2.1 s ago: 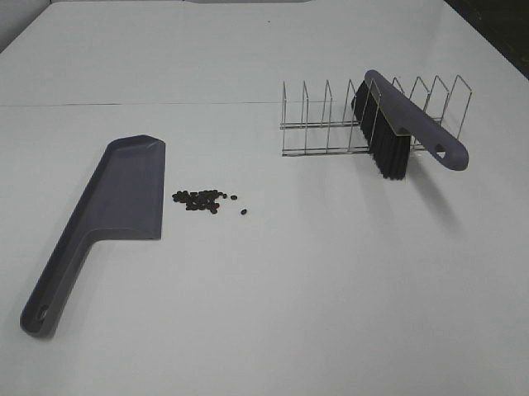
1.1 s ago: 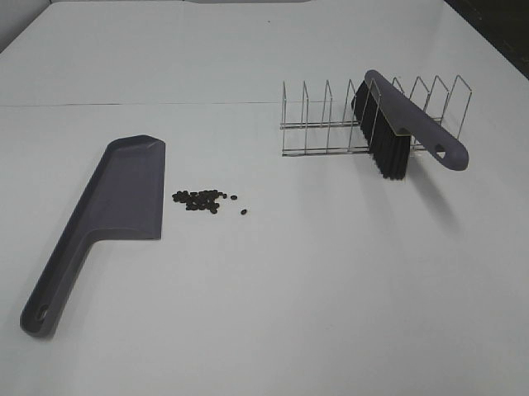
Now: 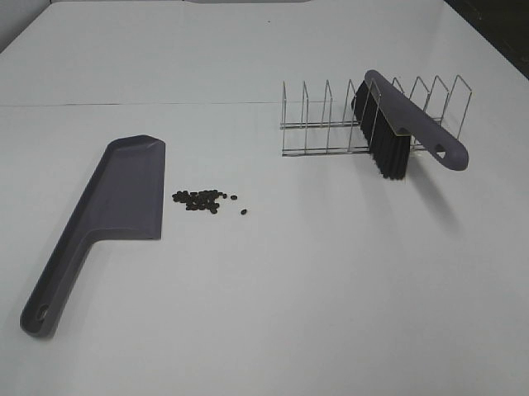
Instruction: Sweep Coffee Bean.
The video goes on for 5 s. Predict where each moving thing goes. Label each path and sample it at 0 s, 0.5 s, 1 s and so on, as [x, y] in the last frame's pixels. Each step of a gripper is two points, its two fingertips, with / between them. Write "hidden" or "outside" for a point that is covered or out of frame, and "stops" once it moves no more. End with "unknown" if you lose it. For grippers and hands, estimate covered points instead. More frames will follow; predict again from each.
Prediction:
left gripper: outside outside outside outside outside outside outside [12, 235]/[93, 230] [17, 258]/[98, 255] [29, 271]/[99, 269] [52, 262]/[85, 263]

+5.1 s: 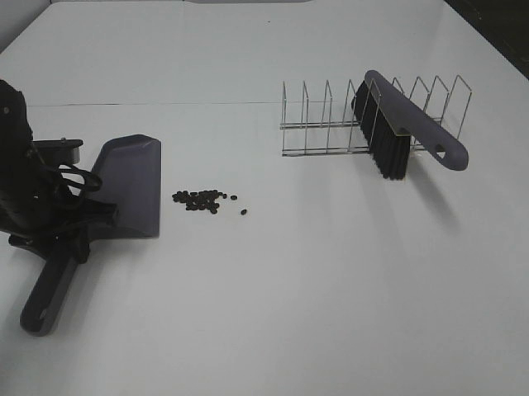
grey dustpan: [102, 217] [99, 221] [87, 229] [86, 230] [84, 215] [82, 216] [80, 221] [80, 222] stops
left gripper: [55, 261]/[83, 262] [48, 264]/[76, 266] [28, 273]/[57, 274] [28, 275]/[58, 277] [25, 261]/[56, 264] [19, 260]/[49, 264] [15, 262]/[46, 267] [14, 263]/[44, 267] [12, 265]/[42, 270] stops
right gripper: outside outside outside outside outside [516, 97]/[527, 96] [468, 85]/[497, 83] [397, 66]/[449, 65] [380, 90]/[430, 87] [372, 112]/[416, 107] [376, 119]/[411, 116]

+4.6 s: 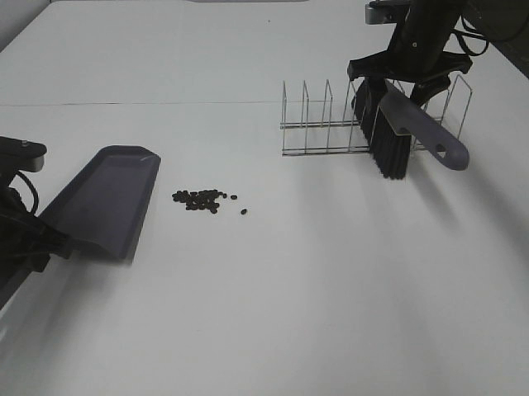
grey dustpan: [79, 225] [79, 225] [79, 225] [78, 226] [78, 227] [78, 227] [78, 227] [74, 217] [76, 214] [85, 224] [93, 232]
grey brush with black bristles: [403, 125] [401, 126] [400, 126] [416, 98] [433, 65] [467, 57] [486, 113] [475, 174] [436, 189] [381, 193] [328, 197]
left gripper: [11, 266]/[41, 271] [11, 266]/[41, 271] [11, 266]/[41, 271] [9, 268]/[39, 273] [7, 269]/[36, 275] [7, 269]/[36, 275] [7, 269]/[36, 275] [3, 257]/[30, 263] [5, 253]/[30, 259] [13, 262]/[39, 269] [21, 270]/[47, 278]
right gripper: [369, 113]/[412, 109] [378, 121]/[411, 117] [386, 129]/[409, 125] [397, 101]/[422, 98] [409, 69]/[436, 67] [440, 63]/[475, 61] [459, 119]/[499, 116] [446, 182]/[484, 179] [405, 197]/[439, 193] [352, 198]/[382, 193] [301, 200]/[326, 194]

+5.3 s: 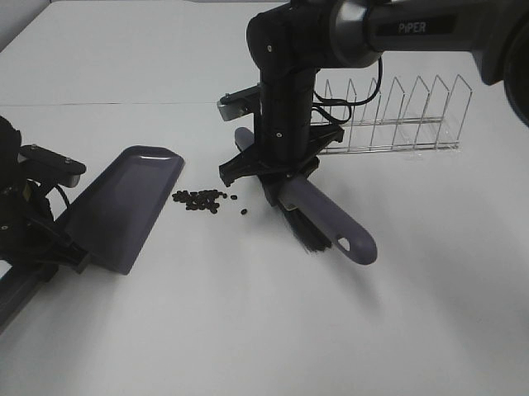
grey brush with black bristles: [299, 198] [257, 204] [223, 205] [204, 199] [184, 193] [209, 171] [248, 180] [223, 198] [185, 189] [158, 169] [163, 138]
dark coffee beans: [202, 200] [197, 200] [185, 202] [162, 207] [139, 211] [137, 212] [136, 214] [135, 215] [134, 215] [130, 216] [127, 217]
left gripper: [21, 273]/[48, 280] [23, 275]/[49, 283] [24, 276]/[50, 284] [24, 276]/[50, 284] [24, 276]/[50, 285] [23, 278]/[50, 286] [21, 281]/[47, 289] [18, 284]/[45, 292] stops
right gripper: [272, 205]/[297, 196] [230, 206]/[254, 198] [197, 204]/[221, 197] [178, 199]/[202, 192] [160, 195]/[184, 186] [187, 176]/[211, 167] [226, 187]/[250, 179] [199, 203]/[222, 195] [160, 192]/[184, 184] [134, 171]/[159, 164] [136, 141]/[162, 134]

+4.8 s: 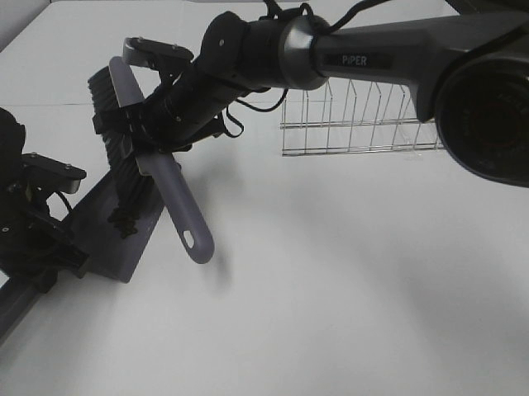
grey dustpan: [91, 240] [93, 242] [95, 244] [96, 238] [95, 222] [94, 215] [95, 216] [95, 216] [94, 217] [92, 222] [89, 229]
grey brush with black bristles: [148, 156] [187, 112] [240, 78] [330, 59] [433, 98] [479, 189] [463, 202] [420, 186] [377, 170] [360, 159] [353, 137]
dark coffee beans: [126, 217] [127, 216] [127, 216] [126, 209] [124, 190] [124, 182] [125, 183] [125, 183] [125, 184] [123, 188] [120, 197]
left gripper: [18, 284]/[45, 293] [21, 287]/[48, 295] [24, 290]/[52, 296] [26, 286]/[55, 291] [29, 272]/[59, 276] [36, 267]/[66, 269] [36, 267]/[66, 270] [36, 267]/[66, 270] [36, 268]/[66, 271] [32, 272]/[62, 275] [25, 278]/[56, 282]
right gripper: [122, 158]/[148, 152] [156, 114]/[184, 106] [206, 83]/[237, 74] [291, 68]/[327, 58] [389, 109]/[431, 101] [441, 198]/[482, 194] [430, 208]/[466, 205] [392, 195]/[421, 191] [354, 175]/[380, 172] [339, 164]/[365, 162] [335, 142]/[358, 140]

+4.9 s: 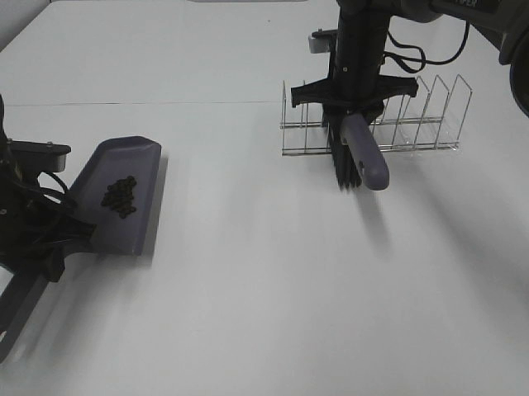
grey dustpan: [89, 229] [88, 230] [87, 232] [87, 229] [86, 220] [87, 209] [98, 173] [118, 199] stops
dark coffee beans: [120, 196] [119, 199] [118, 201] [118, 198] [117, 189] [118, 178] [127, 144] [145, 172] [147, 175] stops
left gripper: [26, 278]/[56, 281] [23, 280]/[54, 283] [21, 281]/[52, 285] [21, 279]/[52, 283] [21, 271]/[52, 274] [23, 261]/[54, 264] [43, 224]/[74, 226] [69, 241]/[96, 243] [63, 243]/[107, 246] [52, 241]/[111, 244] [21, 185]/[46, 186]
right gripper: [336, 142]/[359, 139] [333, 144]/[357, 142] [327, 142]/[356, 141] [312, 111]/[366, 110] [334, 74]/[394, 72] [367, 58]/[435, 54] [419, 110]/[496, 106] [446, 132]/[527, 128] [448, 134]/[527, 130] [450, 134]/[527, 130] [486, 146]/[527, 142]

